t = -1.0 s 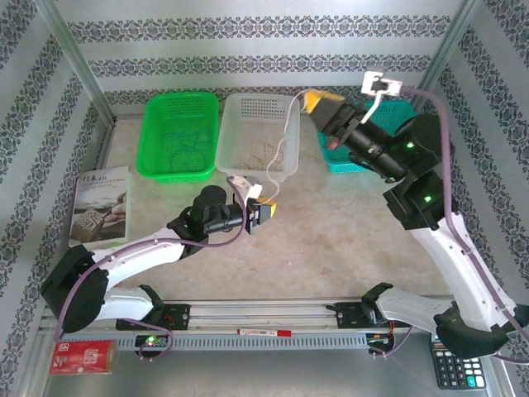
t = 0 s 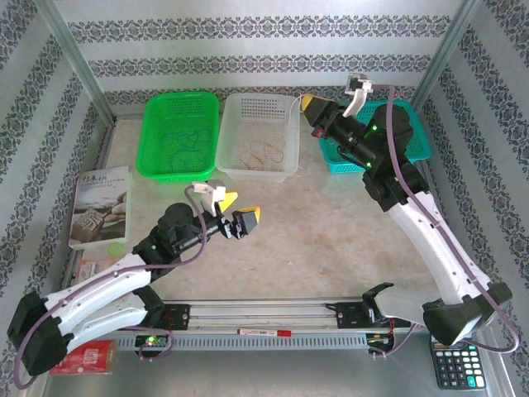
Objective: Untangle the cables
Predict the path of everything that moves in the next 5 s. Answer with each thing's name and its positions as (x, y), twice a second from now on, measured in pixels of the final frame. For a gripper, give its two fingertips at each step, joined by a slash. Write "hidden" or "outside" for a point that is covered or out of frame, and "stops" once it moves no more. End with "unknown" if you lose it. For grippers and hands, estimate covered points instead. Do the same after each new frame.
white cable: (291, 132) (294, 124) (317, 124) (350, 114) (352, 124) (352, 140) (362, 142) (362, 145) stops
robot's left gripper: (238, 195)/(259, 209) (213, 198)/(237, 205) (211, 200)/(235, 206) (208, 199)/(233, 204) (211, 201)/(237, 206) (212, 198)/(238, 203) (160, 175)/(195, 176) (149, 195)/(179, 194) (154, 191)/(183, 191) (157, 181)/(185, 182) (157, 183)/(185, 184)
robot's right gripper: (305, 99)/(305, 99) (308, 91)/(308, 91) (345, 60)/(345, 60) (374, 51)/(374, 51) (364, 76)/(381, 87) (353, 90)/(373, 101) (334, 142)/(363, 149) (355, 176)/(386, 181) (349, 187)/(379, 190) (347, 178)/(376, 180) (347, 178)/(375, 181)

